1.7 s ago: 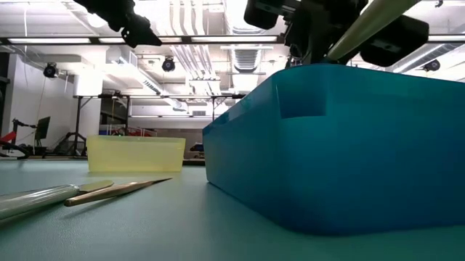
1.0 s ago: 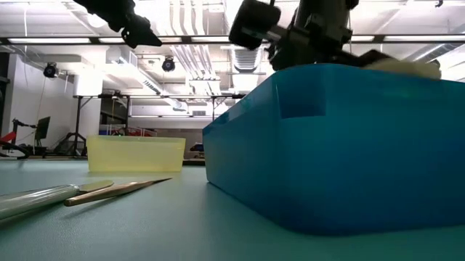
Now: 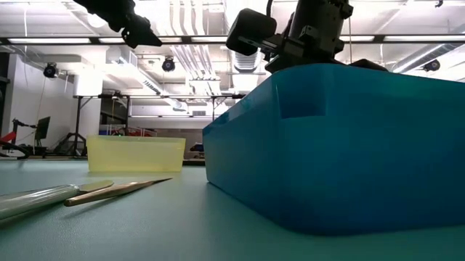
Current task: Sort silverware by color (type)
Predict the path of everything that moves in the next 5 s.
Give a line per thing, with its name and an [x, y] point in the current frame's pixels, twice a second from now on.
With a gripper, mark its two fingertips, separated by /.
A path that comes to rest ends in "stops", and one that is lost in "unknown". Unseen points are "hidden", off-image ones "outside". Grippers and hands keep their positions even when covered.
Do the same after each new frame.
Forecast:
robot's left gripper: [152, 33]/[160, 43] [152, 33]/[160, 44] [152, 33]/[160, 44] [152, 33]/[160, 44] [153, 34]/[161, 44] [156, 46]/[165, 52] [161, 54]/[170, 58] [156, 50]/[166, 56] [168, 35]/[177, 36] [167, 38]/[176, 37] [163, 57]/[170, 53]
robot's right gripper: [286, 122]/[293, 124] [291, 144]/[298, 146] [290, 145]/[299, 148] [288, 142]/[297, 145] [271, 90]/[274, 93] [258, 86]/[258, 87] [254, 84]/[254, 85] [278, 117]/[278, 118] [295, 121]/[296, 122] [282, 114]/[284, 115] [268, 107]/[270, 108]

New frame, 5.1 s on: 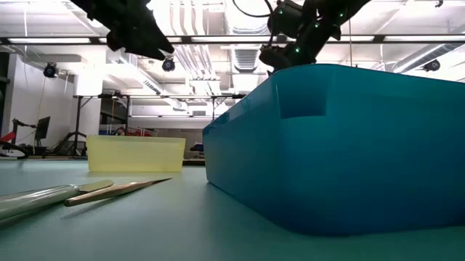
robot's left gripper: [164, 58]/[172, 52] [151, 64]/[163, 34] [121, 95]/[150, 68] [86, 111]/[125, 89] [68, 124]/[111, 112] [50, 141]/[92, 132] [53, 142]/[96, 131] [60, 146]/[103, 137] [63, 158]/[105, 149] [53, 187]/[96, 184] [42, 189]/[86, 187]
robot's right gripper: [264, 105]/[266, 106] [248, 78]/[249, 79] [274, 53]/[274, 54] [278, 41]/[278, 42] [278, 37]/[278, 38] [283, 35]/[284, 36] stops

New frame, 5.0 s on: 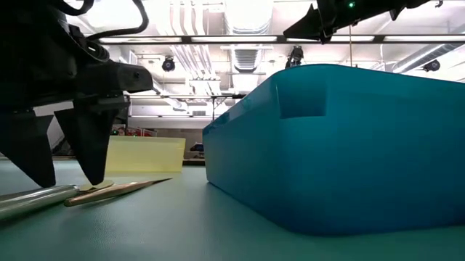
knife with pale green handle: [48, 197] [32, 190] [30, 188] [29, 188] [29, 188] [32, 187] [37, 186] [42, 184] [41, 187] stops
robot's left gripper: [42, 189]/[86, 187] [1, 178]/[46, 182] outside/[33, 160] outside outside outside outside outside [5, 114]/[5, 114] outside outside/[13, 133]
robot's right gripper: [283, 35]/[284, 36] [283, 35]/[284, 36] [283, 35]/[284, 36] [283, 35]/[284, 37] [284, 38]/[285, 40] [285, 40]/[285, 41] [285, 41]/[285, 42] [287, 47]/[287, 48] [290, 53]/[290, 54] [291, 55]/[291, 56] [296, 64]/[297, 65]

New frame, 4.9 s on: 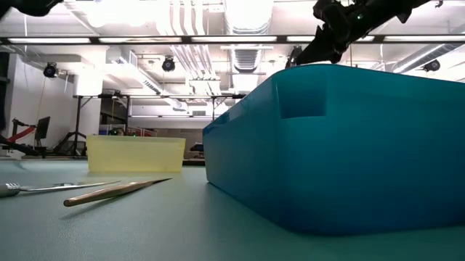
robot's left gripper: outside outside/[13, 206] outside [5, 167]/[6, 167] [34, 115]/[34, 115] [18, 122]/[24, 120] outside/[1, 142] outside outside outside outside
robot's right gripper: [295, 62]/[295, 63] [297, 67]/[298, 68] [298, 67]/[298, 68] [300, 72]/[300, 73] [299, 71]/[299, 72] [299, 70]/[299, 72] [299, 71]/[299, 72] [299, 71]/[299, 72] [299, 71]/[299, 72] [299, 73]/[300, 74] [296, 69]/[296, 70]

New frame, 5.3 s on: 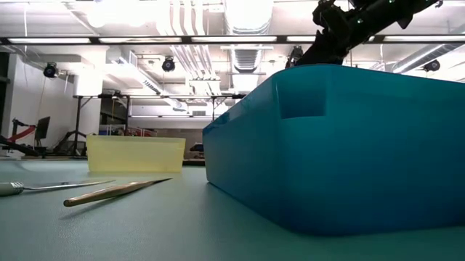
knife with pale green handle: [41, 187] [41, 187] [41, 187] [41, 187] [41, 187] [41, 187] [56, 185] [51, 187] stops
robot's left gripper: outside outside [14, 71]/[14, 71] [16, 142]/[17, 142] [8, 159]/[27, 165] [7, 185]/[26, 192] [20, 191]/[22, 192] [28, 171]/[28, 171] [34, 116]/[34, 116] [43, 131]/[43, 131] [71, 132]/[71, 130]
robot's right gripper: [294, 67]/[295, 68] [296, 73]/[296, 74] [308, 101]/[308, 103] [308, 99]/[308, 101] [307, 98]/[307, 100] [307, 97]/[307, 98] [308, 97]/[308, 99] [310, 102]/[310, 103] [308, 100]/[308, 101] [306, 97]/[306, 98] [301, 91]/[301, 91]

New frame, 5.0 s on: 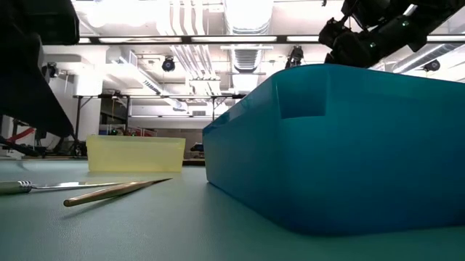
knife with pale green handle: [49, 187] [49, 187] [49, 187] [49, 187] [51, 187] [57, 184] [62, 181] [61, 179] [56, 181] stops
robot's left gripper: [71, 132]/[71, 130] [72, 139]/[73, 134] [55, 174]/[53, 177] [43, 197]/[43, 203] [42, 200]/[42, 204] [39, 199]/[39, 200] [32, 185]/[32, 185] [36, 176]/[36, 176] [34, 166]/[34, 166] [4, 157]/[4, 157] [15, 145]/[15, 145]
robot's right gripper: [301, 91]/[301, 91] [298, 87]/[298, 88] [298, 87]/[298, 88] [298, 87]/[298, 88] [298, 87]/[298, 88] [298, 87]/[298, 88] [298, 87]/[298, 88] [298, 87]/[298, 88] [298, 87]/[298, 88] [296, 82]/[296, 83] [265, 50]/[266, 52]

